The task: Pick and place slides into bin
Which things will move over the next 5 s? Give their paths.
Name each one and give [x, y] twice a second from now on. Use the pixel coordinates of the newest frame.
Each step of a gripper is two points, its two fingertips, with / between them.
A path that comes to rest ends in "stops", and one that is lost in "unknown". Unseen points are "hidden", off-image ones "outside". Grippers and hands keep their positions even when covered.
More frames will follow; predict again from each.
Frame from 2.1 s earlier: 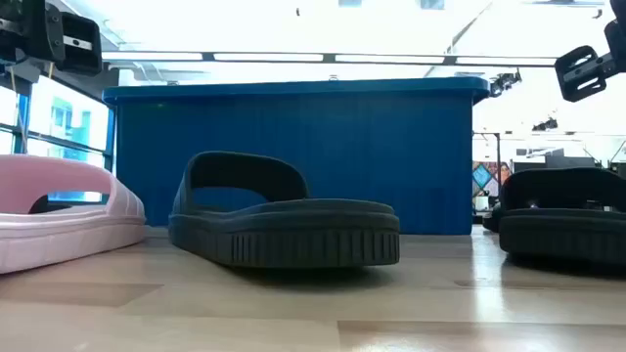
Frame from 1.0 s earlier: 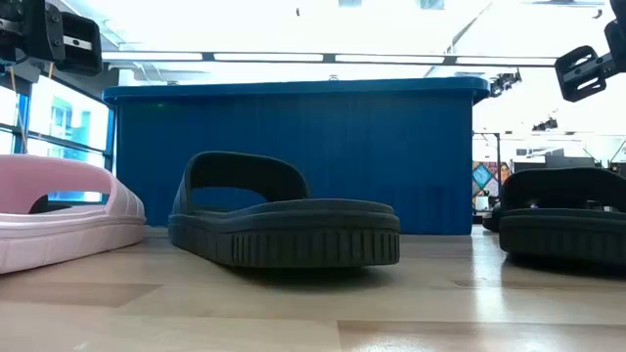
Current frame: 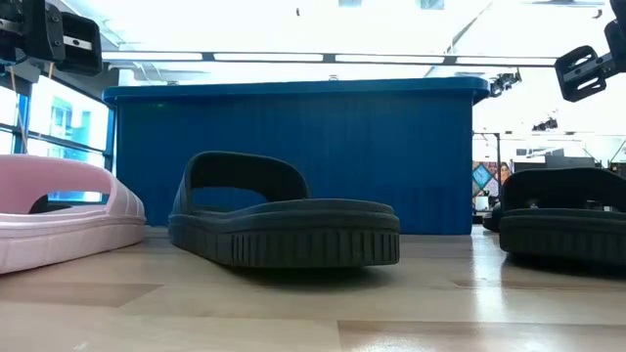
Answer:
right gripper: outside outside outside outside outside outside outside [593, 8]/[597, 6] [581, 18]/[585, 16] [572, 24]/[576, 22] [564, 30]/[567, 28]

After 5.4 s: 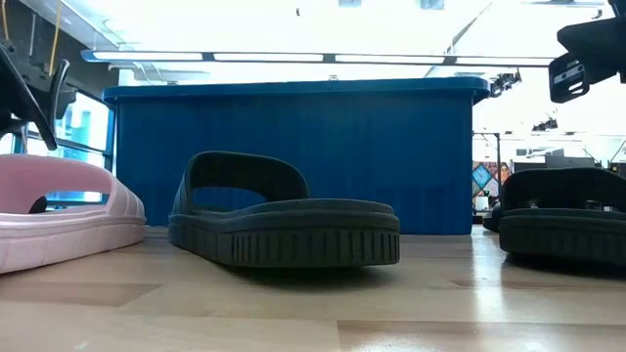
pink slide: [54, 213] [71, 220] [76, 223] stops
black slide: [18, 201] [26, 86] hidden [232, 39] hidden hidden hidden hidden hidden hidden hidden
left gripper: [54, 149]/[2, 139] outside outside [231, 22]/[223, 22] [225, 82]/[217, 82] [223, 143]/[214, 143] [234, 145]/[222, 145] [241, 110]/[233, 110] [254, 71]/[249, 71] [258, 63]/[254, 64] [258, 63]/[254, 64]
right gripper: [558, 35]/[560, 32] [557, 35]/[560, 32] [550, 39]/[553, 37] [541, 46]/[544, 43] [538, 48]/[541, 45] [538, 48]/[541, 45] [538, 48]/[541, 45] [537, 49]/[540, 46] [546, 15]/[550, 12] outside outside

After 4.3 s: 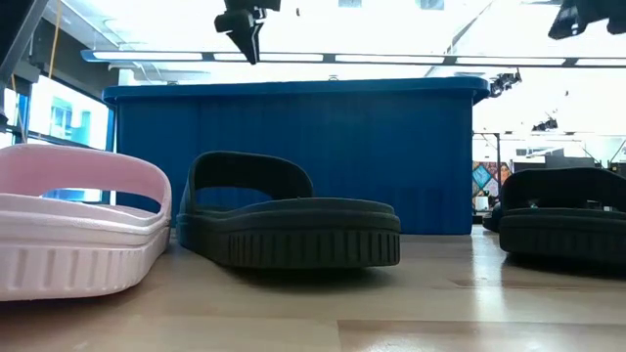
dark green slide: [571, 216] [571, 216] [571, 216] [571, 216] [560, 218] [558, 218] [514, 160] [461, 87] [407, 15] [387, 39] [378, 78]
left gripper: [257, 64]/[253, 65] [258, 63]/[254, 64] [258, 63]/[254, 64] [258, 63]/[254, 64] [258, 63]/[254, 64] [258, 63]/[254, 64] [260, 62]/[255, 64] [261, 62]/[257, 64] [263, 62]/[258, 64] [254, 50]/[247, 50] [245, 38]/[236, 37]
right gripper: outside outside outside [488, 96]/[497, 92] [526, 178]/[542, 180] [516, 159]/[529, 172] outside outside outside outside [354, 84]/[362, 85]

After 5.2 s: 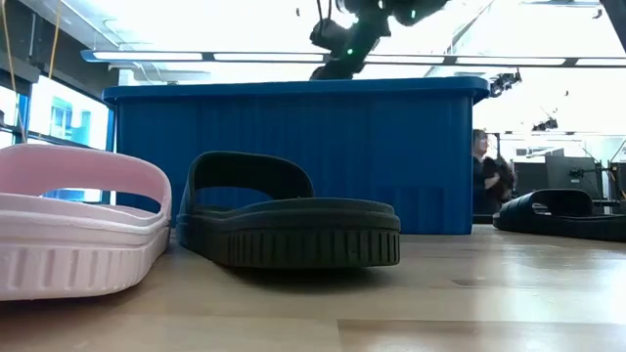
pink slide: [76, 223] [76, 223] [76, 223] [76, 223] [76, 223] [76, 223] [76, 223] [76, 223] [76, 223] [74, 222] [62, 218]
dark green slide: [286, 215] [286, 215] [286, 215] [286, 215] [286, 215] [286, 215] [286, 215] [286, 215] [284, 214] [266, 211] [218, 190]
left gripper: outside outside outside [244, 13]/[233, 7] [244, 4]/[238, 2] [231, 3]/[227, 2] [228, 14]/[224, 14] [257, 58]/[252, 63] [278, 110]/[270, 119] [257, 174]/[245, 182] [221, 174]/[207, 182]
right gripper: [315, 106]/[323, 108] [284, 137]/[291, 139] [269, 161]/[279, 163] [262, 132]/[276, 134] [295, 99]/[308, 102] [335, 41]/[343, 42] outside outside outside outside outside

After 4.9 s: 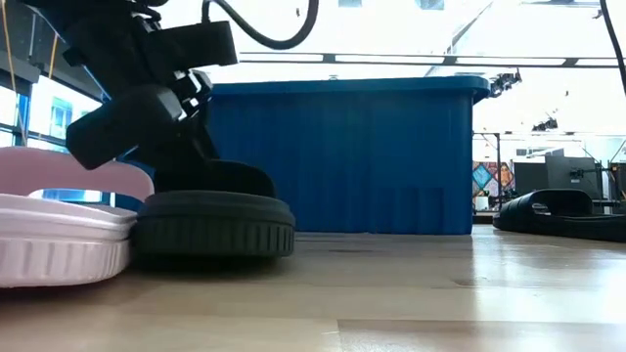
dark green slide: [213, 211] [237, 106] [260, 0] [267, 25] [294, 90] hidden hidden hidden hidden hidden hidden
left gripper: [221, 174]/[207, 182] outside outside outside [298, 96]/[291, 96] [295, 133]/[285, 133] [295, 139]/[278, 139] [301, 121]/[288, 121] [307, 74]/[300, 75] outside outside

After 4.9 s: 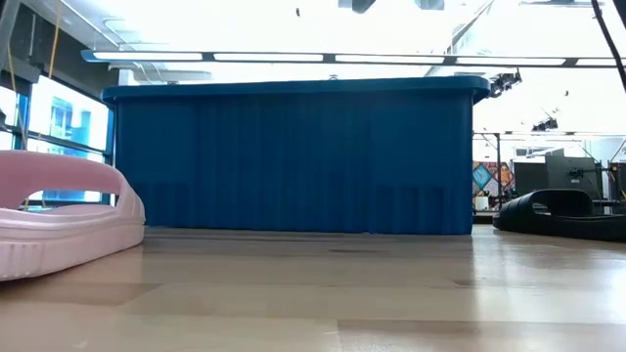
right gripper: [356, 12]/[362, 13] outside outside outside [451, 73]/[466, 79] [401, 61]/[410, 65] [360, 65]/[364, 67] [383, 82]/[388, 84] [400, 90]/[406, 92] [464, 74]/[468, 77] [508, 116]/[512, 120]

